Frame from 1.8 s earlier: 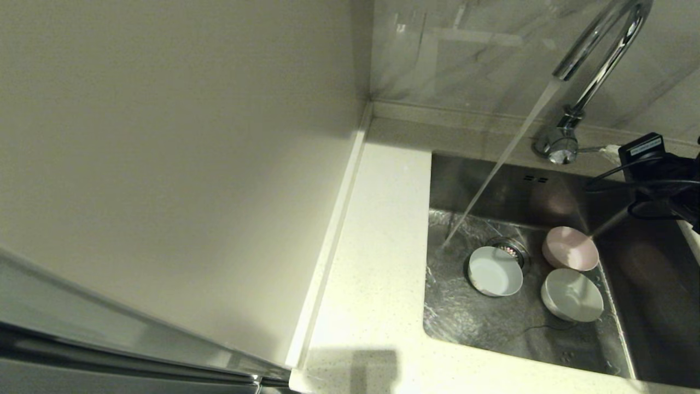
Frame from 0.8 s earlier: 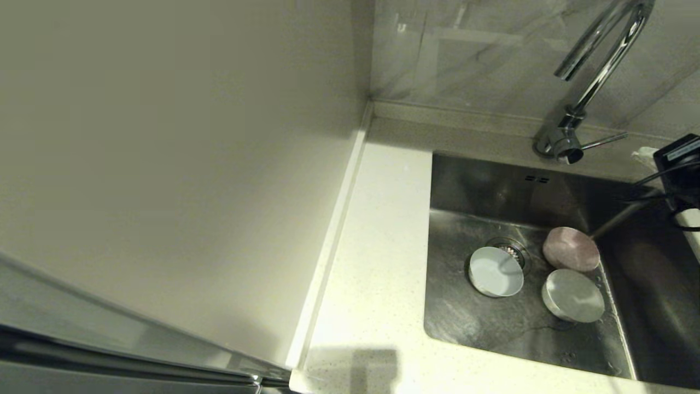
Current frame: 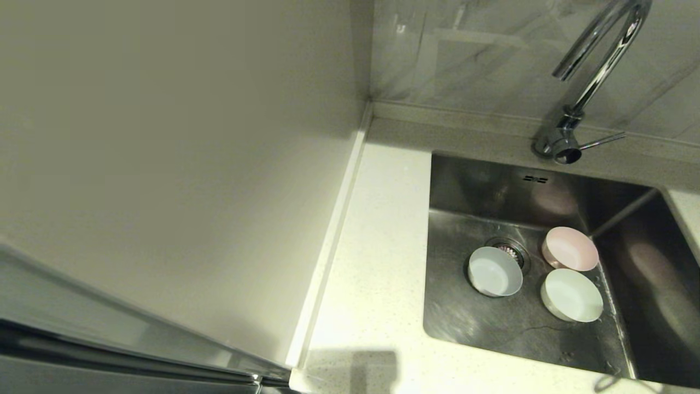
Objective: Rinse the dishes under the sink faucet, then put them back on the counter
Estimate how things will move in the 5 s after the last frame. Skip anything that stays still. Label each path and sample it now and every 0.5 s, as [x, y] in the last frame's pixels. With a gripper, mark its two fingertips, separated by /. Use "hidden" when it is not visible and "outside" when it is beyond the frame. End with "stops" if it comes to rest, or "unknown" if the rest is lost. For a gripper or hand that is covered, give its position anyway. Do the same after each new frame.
robot's right gripper: outside outside [660, 295]/[662, 295] [620, 267]/[621, 267] [588, 258]/[589, 258] [567, 259]/[568, 259] [567, 263]/[568, 263] [557, 267]/[582, 269] [546, 275]/[587, 283] [535, 285]/[580, 294] [539, 289]/[566, 295]

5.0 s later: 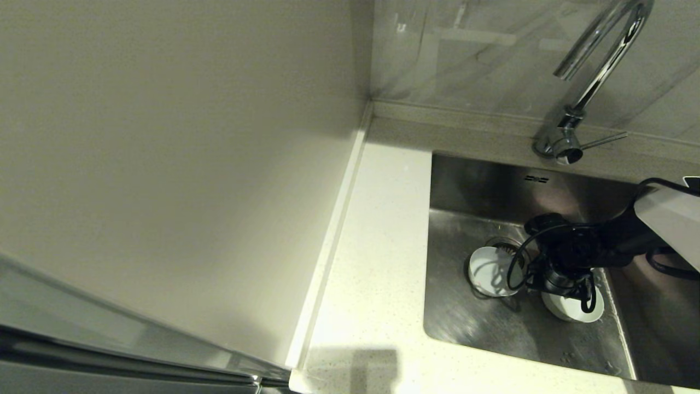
pale green bowl: [573, 297] [588, 283] [603, 269] [610, 254] [589, 233] [573, 213] [679, 212] hidden hidden hidden hidden
robot's right gripper: [539, 289]/[566, 295] [553, 298]/[554, 298] [566, 280]/[567, 280] [589, 223]/[590, 224] [584, 167]/[585, 168] [582, 179]/[582, 181] [672, 197]/[673, 198] outside outside outside outside

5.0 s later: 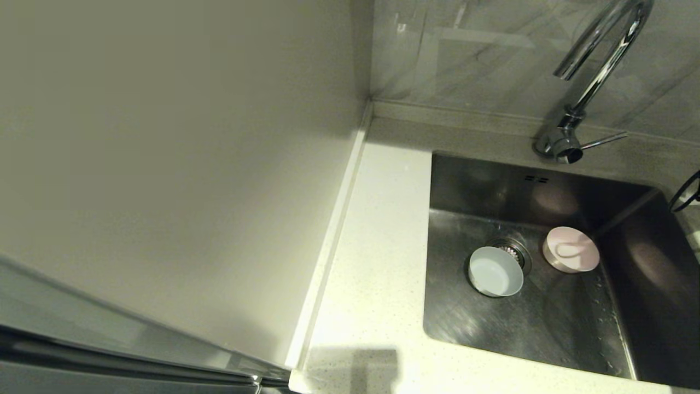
robot's right gripper: outside outside [696, 201]/outside [662, 172]/outside [576, 248]/[633, 251] [567, 290]/[626, 288] [564, 299]/[625, 300] [524, 276]/[577, 281] [499, 276]/[545, 284] [502, 281]/[533, 288] [519, 279]/[520, 280]

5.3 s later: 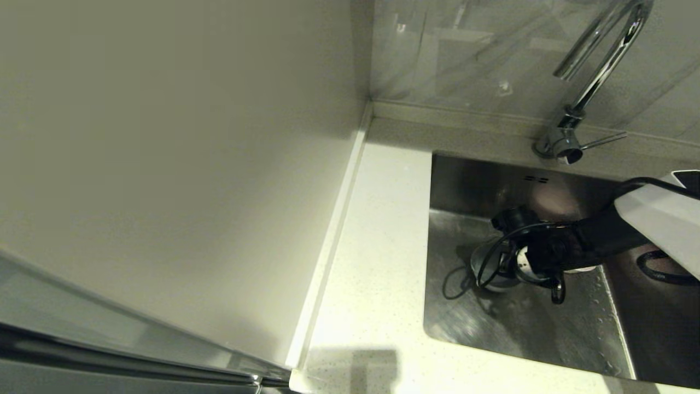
light blue bowl: [498, 267] [598, 242] hidden hidden hidden hidden hidden hidden hidden hidden hidden
robot's right gripper: [527, 276]/[528, 276] [616, 250]/[618, 251] outside outside outside outside outside outside outside [697, 208]/outside [616, 230]/[684, 226]

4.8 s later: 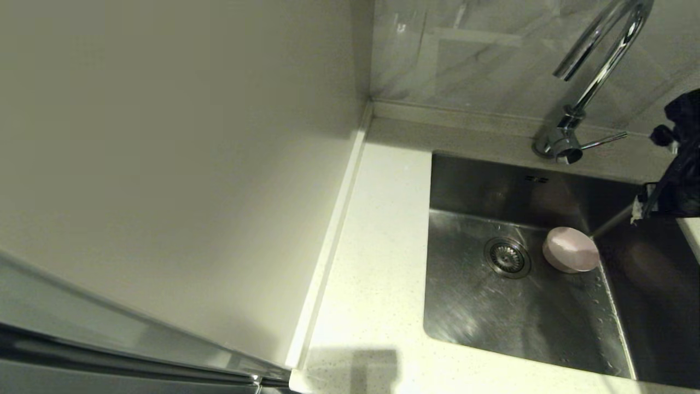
pink bowl: [570, 250] [570, 250] [570, 250] [570, 250] [571, 250] [581, 263] [601, 253] [627, 242] [607, 231] [577, 216] hidden
robot's right gripper: [642, 216]/outside [577, 245]/[635, 242] [540, 242]/[588, 240] [529, 246]/[573, 245] [534, 252]/[562, 251] [552, 259]/[553, 259] [568, 247]/[569, 247] [603, 230]/[605, 231] [588, 189]/[589, 190] [578, 142]/[579, 144] [569, 170]/[570, 172]

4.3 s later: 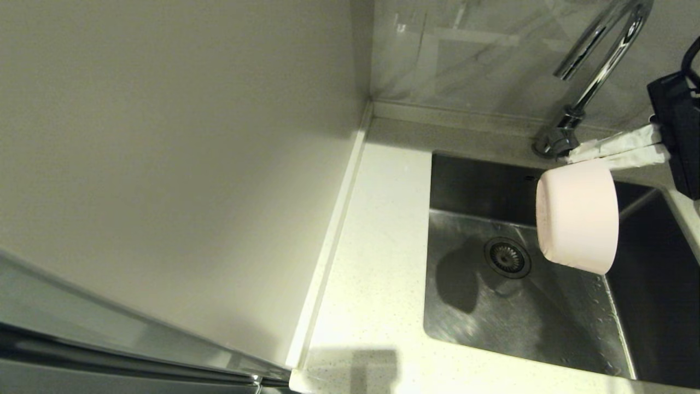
robot's right gripper: [567, 168]/[568, 170] [571, 162]/[571, 164] [581, 201]/[582, 202] outside outside outside outside outside outside outside outside

